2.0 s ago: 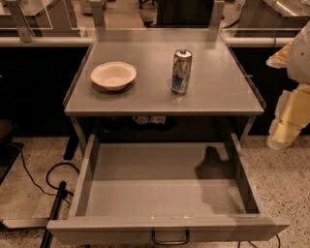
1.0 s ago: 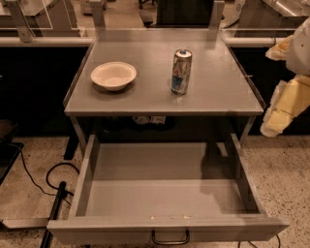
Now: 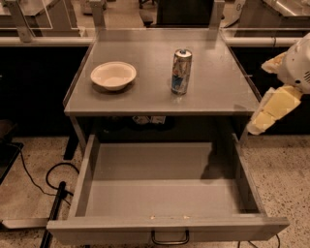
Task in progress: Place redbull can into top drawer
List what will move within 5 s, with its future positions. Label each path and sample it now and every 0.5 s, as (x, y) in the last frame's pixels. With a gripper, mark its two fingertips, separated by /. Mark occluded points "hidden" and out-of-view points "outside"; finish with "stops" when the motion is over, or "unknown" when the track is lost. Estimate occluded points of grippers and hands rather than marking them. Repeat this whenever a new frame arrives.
robot gripper: (252, 130)/(263, 66) (236, 126)/(252, 74) (231, 124)/(248, 77) (222, 121)/(239, 75) (207, 115)/(225, 71) (197, 109)/(214, 68) (194, 109)/(211, 68) (188, 102)/(206, 62) (181, 92)/(198, 56) (180, 93)/(198, 59) (177, 99)/(194, 66)

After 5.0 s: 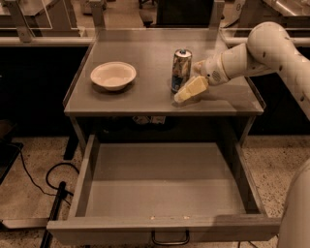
redbull can: (181, 72) (181, 72) (181, 72) (181, 72) (181, 71) (182, 71) (184, 71) (185, 78) (186, 76) (192, 91) (196, 108)
robot gripper: (177, 99)/(194, 66) (174, 96)/(191, 65) (171, 94)/(188, 63) (170, 91)/(184, 63) (170, 87)/(181, 68) (171, 85)/(180, 71) (173, 85)/(182, 71) (173, 92)/(183, 77) (174, 91)/(184, 75) (178, 105)/(189, 89) (181, 121)/(192, 105)

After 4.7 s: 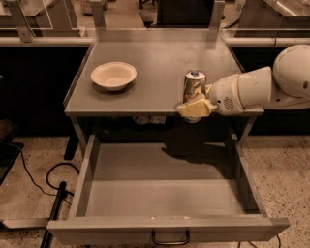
redbull can: (194, 96) (197, 114) (199, 131) (200, 146) (196, 156) (191, 168) (186, 174) (183, 177) (181, 177) stops
robot gripper: (180, 110)/(191, 94) (182, 126)/(193, 111) (184, 143)/(195, 128) (184, 157)/(195, 144) (181, 166)/(192, 154) (177, 177)/(187, 165) (173, 183)/(183, 171) (170, 185)/(180, 173) (168, 185)/(178, 174) (166, 185)/(177, 174) (165, 186)/(178, 173)

